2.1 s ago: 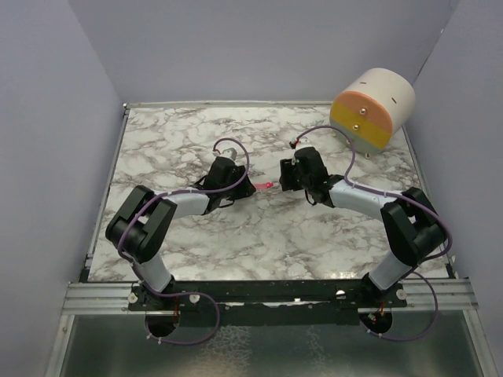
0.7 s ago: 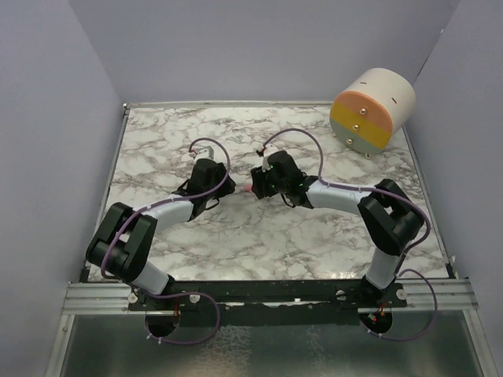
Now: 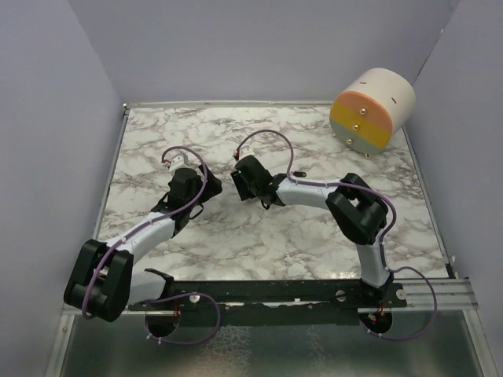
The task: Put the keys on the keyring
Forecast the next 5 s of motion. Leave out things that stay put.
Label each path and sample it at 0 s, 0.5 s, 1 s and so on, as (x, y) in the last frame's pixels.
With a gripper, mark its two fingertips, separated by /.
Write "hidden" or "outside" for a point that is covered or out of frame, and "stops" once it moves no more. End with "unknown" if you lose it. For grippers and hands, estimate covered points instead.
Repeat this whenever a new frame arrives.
robot's left gripper: (199, 191)/(219, 181) (194, 191)/(214, 180) (196, 191)/(214, 182) (206, 185)/(224, 179) (211, 178)/(228, 177) (226, 185)/(243, 187) (235, 182)/(251, 186) (242, 179)/(254, 182) (245, 175)/(254, 178) stops
robot's right gripper: (241, 191)/(253, 185) (244, 189)/(249, 187) (248, 184)/(249, 184) (246, 169)/(247, 168) stops

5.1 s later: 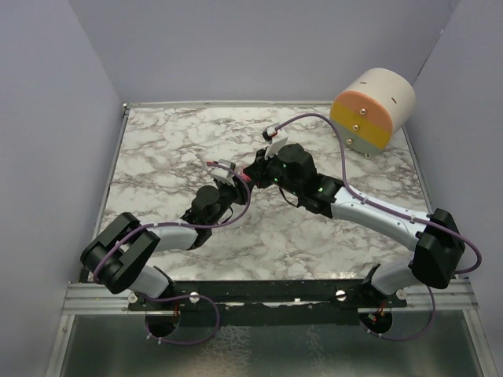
keyring with pink strap: (247, 176) (247, 176) (246, 176) (245, 176) (244, 174) (244, 173) (244, 174) (244, 175) (244, 174) (244, 173) (239, 168)
robot's right gripper: (245, 170)/(246, 169) (245, 170)/(246, 169) (245, 169)/(246, 169) (245, 167)/(246, 166) (243, 167)/(244, 166) (243, 165)/(244, 164) (244, 167)/(245, 167) (245, 168)/(246, 168) (245, 168)/(246, 168) (247, 167)/(248, 167) (241, 157)/(253, 153)

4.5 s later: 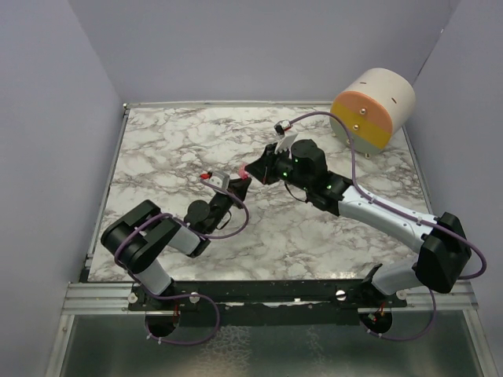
keyring with pink strap: (244, 173) (239, 168) (235, 166) (232, 166) (229, 166) (229, 166) (230, 168) (230, 170) (233, 165) (241, 160) (253, 159)
key with black tag: hidden (298, 174) hidden hidden hidden hidden hidden hidden (292, 179) (283, 185) (277, 188)
robot's left gripper: (249, 177)/(250, 177) (253, 174)/(254, 174) (251, 174)/(252, 174) (244, 175)/(244, 175) (239, 174)/(240, 174) (238, 174)/(239, 174) (238, 176)/(239, 176) (238, 176)/(239, 176) (241, 169)/(241, 170) (245, 163)/(245, 163) (260, 168)/(261, 168)
robot's right gripper: (247, 167)/(248, 167) (241, 157)/(253, 153) (275, 150)/(289, 149) (286, 179)/(295, 178) (288, 170)/(296, 170) (291, 172)/(298, 172) (293, 171)/(297, 171) (295, 170)/(296, 170) (294, 165)/(295, 165) (282, 180)/(283, 180) (279, 182)/(279, 181)

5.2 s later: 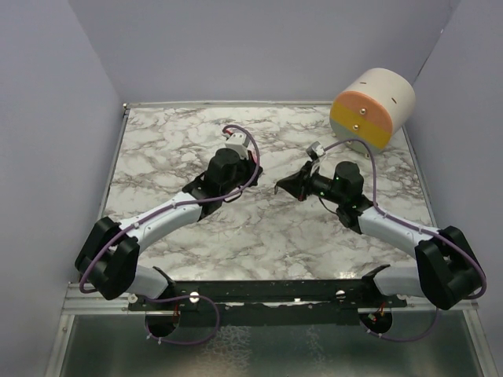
keyring with pink strap: (255, 159) (257, 163) (258, 163) (261, 165) (263, 166) (263, 166) (263, 167) (263, 167) (264, 166) (265, 164) (269, 165)
robot's left gripper: (260, 168)/(261, 168) (261, 170)/(262, 170) (265, 170)/(266, 170) (267, 172)/(268, 172) (268, 171)/(269, 171) (269, 171)/(270, 172) (269, 170)/(270, 170) (269, 170)/(270, 170) (268, 170)/(269, 171) (270, 170)/(271, 170) (274, 173)/(274, 173)

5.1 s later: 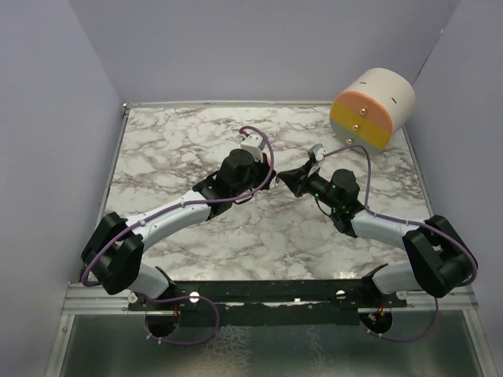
keyring with pink strap: (270, 165) (273, 170) (273, 174) (274, 179) (276, 182) (275, 183) stops
key with black tag: (277, 180) (280, 184) (281, 185) (281, 188) (281, 189) (281, 191) (281, 193) (280, 193) (278, 192) (278, 186) (279, 186)
robot's left gripper: (274, 173)/(275, 173) (276, 176)/(277, 177) (276, 181)/(277, 181) (277, 189)/(278, 189) (278, 192)/(279, 192) (279, 194)/(279, 194) (279, 196)/(279, 196) (277, 198)/(279, 198) (273, 196)/(278, 198) (262, 188)/(269, 190) (253, 185)/(260, 186)
robot's right gripper: (279, 173)/(280, 172) (282, 177)/(283, 176) (283, 177)/(283, 177) (281, 181)/(282, 180) (280, 185)/(281, 184) (279, 186)/(279, 185) (279, 188)/(279, 187) (277, 189)/(278, 189) (277, 188)/(277, 187) (278, 182)/(279, 181) (279, 180)/(280, 179)

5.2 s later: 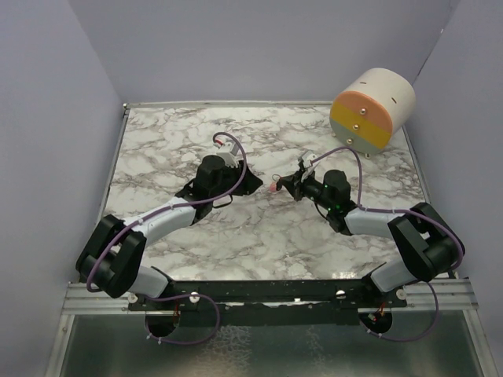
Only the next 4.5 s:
robot's left gripper: (255, 181)/(262, 182) (259, 184)/(265, 182) (261, 181)/(266, 178) (261, 180)/(267, 178) (263, 177)/(268, 175) (265, 177)/(270, 174) (268, 176)/(270, 175) stops

